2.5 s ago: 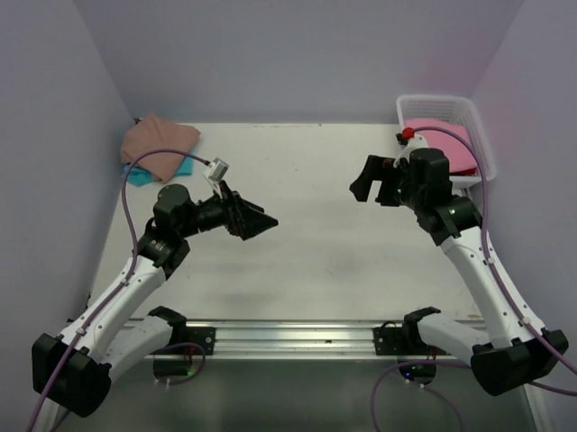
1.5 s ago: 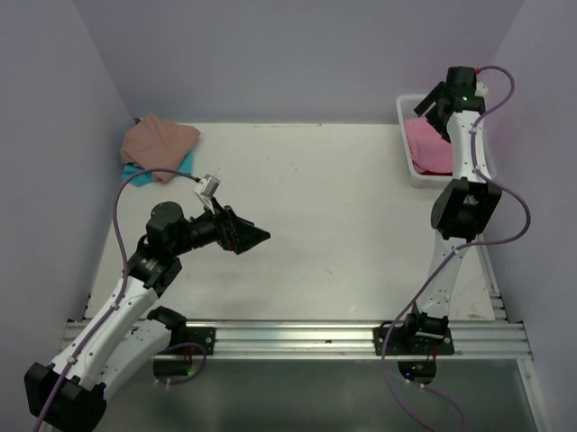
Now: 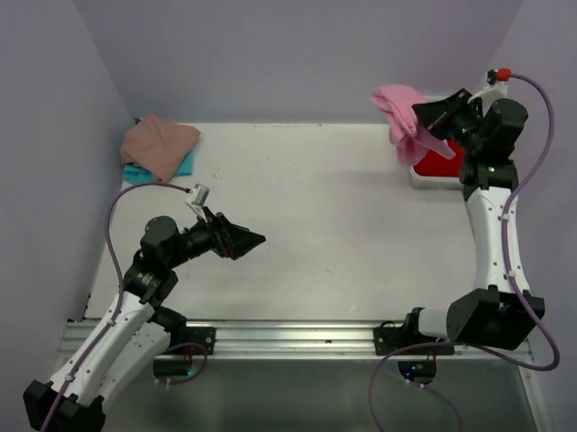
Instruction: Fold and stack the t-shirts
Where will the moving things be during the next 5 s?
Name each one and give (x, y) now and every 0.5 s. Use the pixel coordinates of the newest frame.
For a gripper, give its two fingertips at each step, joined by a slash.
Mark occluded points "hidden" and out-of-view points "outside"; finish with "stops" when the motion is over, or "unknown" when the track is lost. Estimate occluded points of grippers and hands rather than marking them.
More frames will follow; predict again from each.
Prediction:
pink t-shirt: (408, 124) (314, 217) (302, 215) (293, 205) (290, 200) (288, 194) (288, 194) (261, 226) (260, 213) (260, 214) (254, 217)
robot's left gripper: (249, 230)/(264, 236) (237, 234)/(254, 241) (250, 255)/(269, 264) (266, 237)/(291, 254) (268, 205)/(298, 216) (291, 198)/(293, 199) (272, 191)/(273, 191) (257, 181)/(258, 181) (250, 152)/(251, 153) (245, 156)/(246, 156) (236, 162)/(237, 163)
robot's right gripper: (414, 108)/(414, 108) (324, 200)/(325, 200) (309, 205)/(309, 206) (297, 185)/(297, 186) (293, 180)/(293, 180) (289, 175)/(289, 175) (298, 174)/(299, 174) (319, 183)/(334, 191) (308, 245)/(319, 249) (285, 250)/(293, 253) (266, 261)/(266, 261)

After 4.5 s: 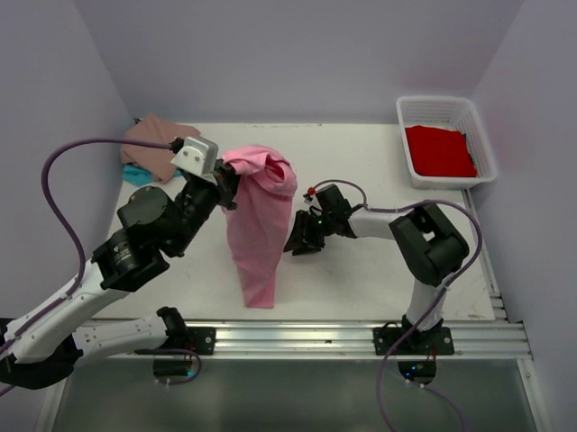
pink t-shirt: (260, 214) (254, 217) (259, 217) (293, 231) (318, 246) (323, 251) (321, 252) (316, 253) stops
robot's left gripper: (244, 156)/(245, 157) (235, 162)/(236, 163) (228, 166)/(230, 167) (217, 230)/(220, 229) (221, 254)/(251, 247) (284, 225)/(309, 247) (319, 225)/(327, 238) (331, 222)/(332, 223) (317, 244)/(321, 248) (305, 242)/(314, 248) (318, 227)/(325, 232)
robot's right gripper: (284, 250)/(292, 253) (266, 261)/(266, 261) (288, 248)/(288, 248) (357, 199)/(357, 199) (377, 203)/(377, 203) (371, 212)/(371, 212) (366, 213)/(366, 213) (370, 213)/(370, 213) stops

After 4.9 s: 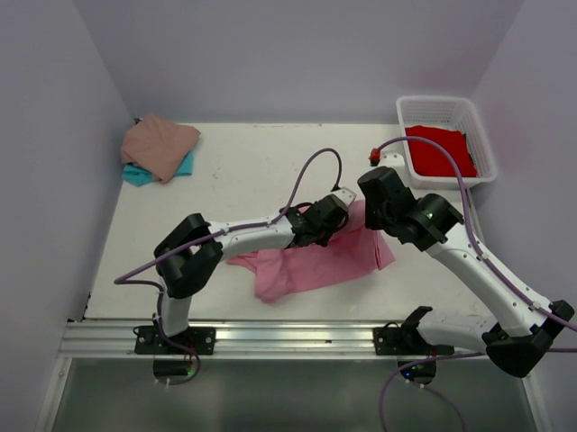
robot's left gripper: (317, 228)/(325, 234) (313, 233)/(320, 237) (313, 238)/(314, 240) (311, 240)/(312, 241) (306, 230)/(307, 231) (295, 215)/(295, 215) (284, 214)/(285, 214) (283, 214)/(284, 214) (282, 217)/(282, 217) stops
robot's right gripper: (374, 212)/(374, 212) (374, 214)/(374, 214) (376, 214)/(376, 214) (376, 214)/(376, 214) (378, 217)/(378, 217) (369, 220)/(395, 220) (366, 246)/(374, 248) (341, 250)/(355, 255) (341, 264)/(358, 270) (349, 262)/(362, 268) (353, 256)/(357, 258)

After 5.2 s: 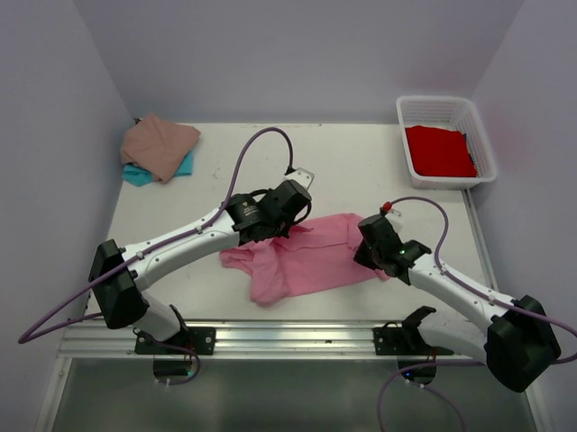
pink t-shirt: (307, 257) (312, 251) (311, 223) (304, 200) (298, 164) (297, 158) (299, 172) (291, 144) (294, 191) (287, 160) (273, 150)
robot's left gripper: (280, 221)/(281, 221) (274, 213)/(275, 213) (213, 153)/(214, 153) (221, 94)/(222, 94) (189, 82)/(190, 82) (55, 92)/(57, 93) (209, 73)/(209, 73) (128, 83)/(128, 83) (138, 68)/(139, 68) (199, 69)/(200, 69) (168, 89)/(168, 89)
robot's right gripper: (357, 255)/(357, 255) (361, 219)/(361, 219) (387, 166)/(387, 166) (418, 133)/(418, 133) (405, 118)/(405, 118) (505, 111)/(505, 111) (387, 94)/(388, 94) (466, 107)/(466, 107) (434, 99)/(435, 99) (376, 80)/(376, 80) (396, 109)/(397, 109)

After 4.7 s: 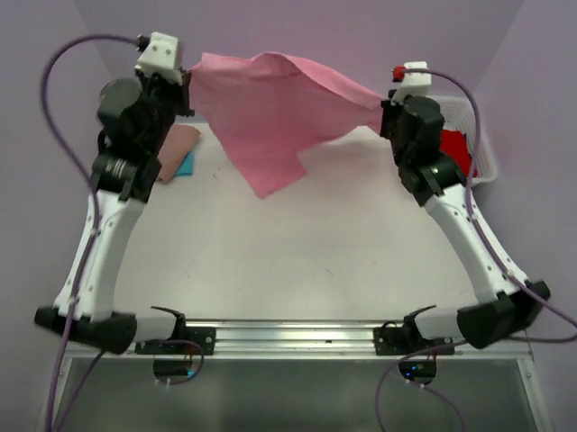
pink t-shirt: (278, 112) (269, 187) (275, 192) (290, 206) (298, 228) stops
robot's left gripper: (185, 70)/(185, 70) (208, 186)/(209, 186) (200, 187)/(200, 187) (197, 232)/(197, 231) (175, 246)/(204, 235) (196, 242)/(224, 234) (240, 199)/(241, 199) (257, 179)/(257, 179) (280, 151)/(303, 164) (275, 161)/(288, 177) (277, 166)/(281, 173)
robot's right gripper: (392, 106)/(393, 106) (363, 178)/(363, 178) (368, 202)/(369, 202) (386, 232)/(386, 232) (373, 239)/(410, 239) (375, 224)/(396, 225) (369, 197)/(369, 197) (365, 191)/(365, 191) (362, 192)/(362, 192) (361, 199)/(361, 199) (362, 202)/(362, 202)

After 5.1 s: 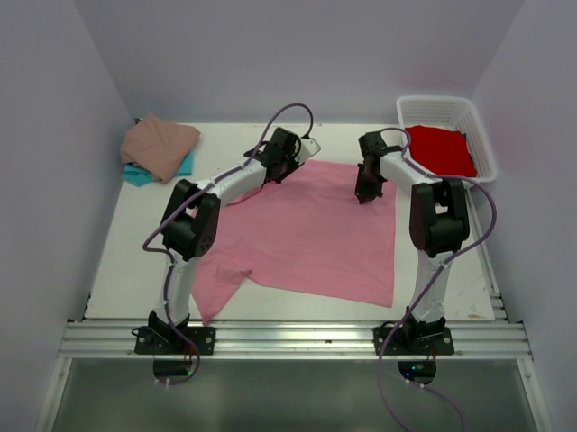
pink t-shirt: (296, 230) (296, 230) (295, 229) (294, 227) (292, 227) (288, 227) (288, 227) (288, 226) (291, 221) (294, 210) (297, 203)
robot's left gripper: (276, 166)/(281, 173) (275, 169)/(275, 169) (253, 141)/(253, 142) (240, 120)/(240, 120) (219, 121)/(220, 121) (205, 119)/(205, 119) (205, 119)/(205, 119) (207, 120)/(207, 120) (214, 116)/(215, 116) (209, 108)/(209, 108) (224, 98)/(224, 98)
robot's right gripper: (362, 202)/(362, 202) (363, 202)/(363, 202) (368, 190)/(368, 190) (375, 159)/(387, 162) (381, 166)/(392, 169) (381, 159)/(391, 162) (376, 164)/(383, 166) (378, 166)/(378, 166) (397, 153)/(397, 153) (401, 139)/(401, 139) (400, 139)/(400, 139)

